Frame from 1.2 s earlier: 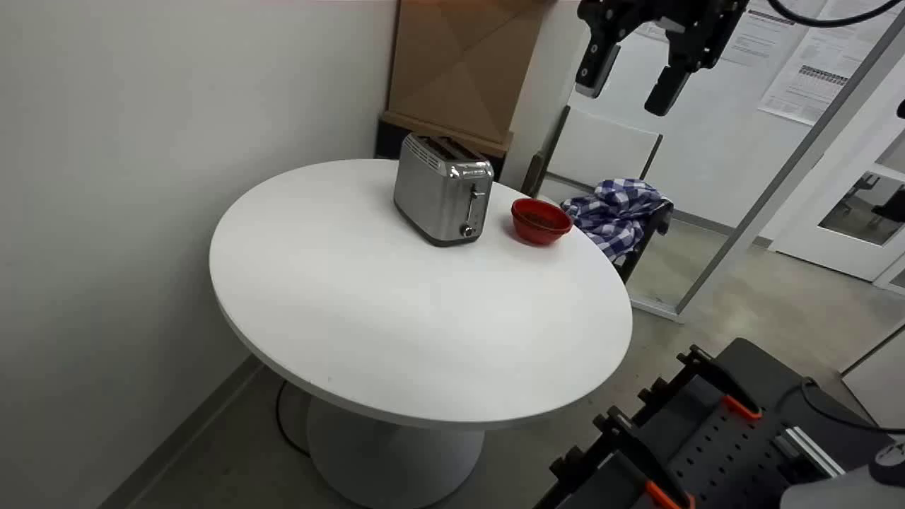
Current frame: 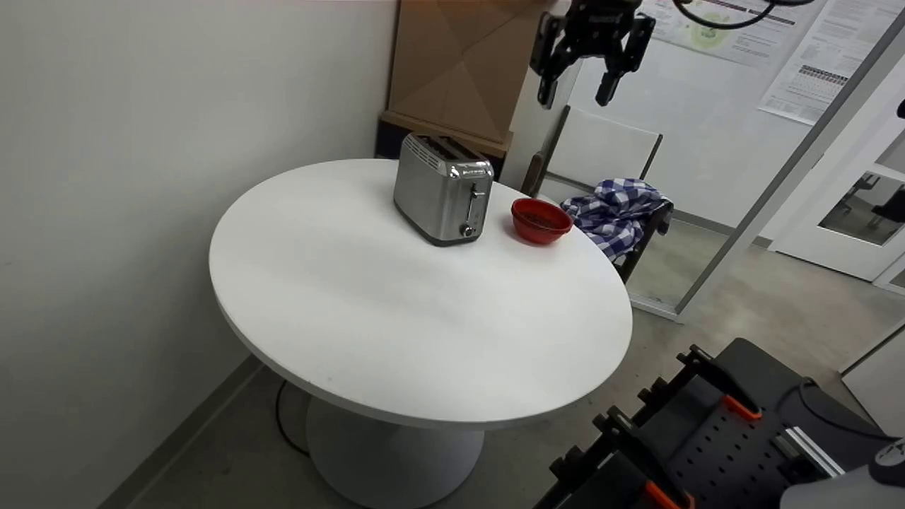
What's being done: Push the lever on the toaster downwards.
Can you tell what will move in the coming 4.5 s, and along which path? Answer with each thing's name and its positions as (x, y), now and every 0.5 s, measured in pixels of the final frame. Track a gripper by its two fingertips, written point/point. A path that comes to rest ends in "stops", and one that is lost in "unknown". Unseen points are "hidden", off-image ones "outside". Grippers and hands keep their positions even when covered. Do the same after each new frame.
toaster lever: (479, 194) (479, 194) (479, 194) (479, 194) (477, 199) (473, 211) (471, 218) stops
gripper: (599, 101)/(546, 104) (533, 148)/(515, 151) (501, 169)/(500, 169) (478, 179)/(478, 179) (475, 192)/(474, 192) (472, 211)/(472, 211) (471, 215)/(470, 215) (467, 217)/(447, 217) (514, 203)/(470, 206) (569, 210)/(522, 217)

